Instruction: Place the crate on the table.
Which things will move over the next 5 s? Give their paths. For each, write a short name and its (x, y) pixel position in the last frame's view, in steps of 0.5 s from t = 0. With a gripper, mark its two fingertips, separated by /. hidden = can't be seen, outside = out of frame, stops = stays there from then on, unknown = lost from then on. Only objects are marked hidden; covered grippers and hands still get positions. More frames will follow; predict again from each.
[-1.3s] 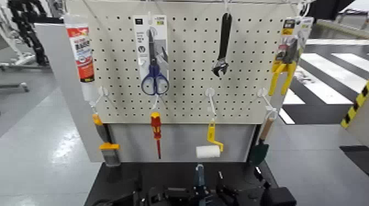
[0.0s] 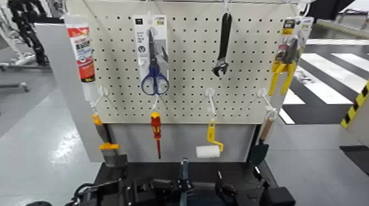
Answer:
dark blue crate with handle: (184, 201) (177, 197) (175, 192) stops
left gripper: (190, 187)/(189, 184) (184, 178)/(182, 175) (181, 171)/(180, 168) (180, 170)/(179, 166) (180, 170)/(179, 166) (175, 173)/(176, 164) (168, 178)/(173, 161) (156, 172)/(148, 160) (142, 162)/(118, 160) (128, 163)/(93, 163) (124, 173)/(84, 173)

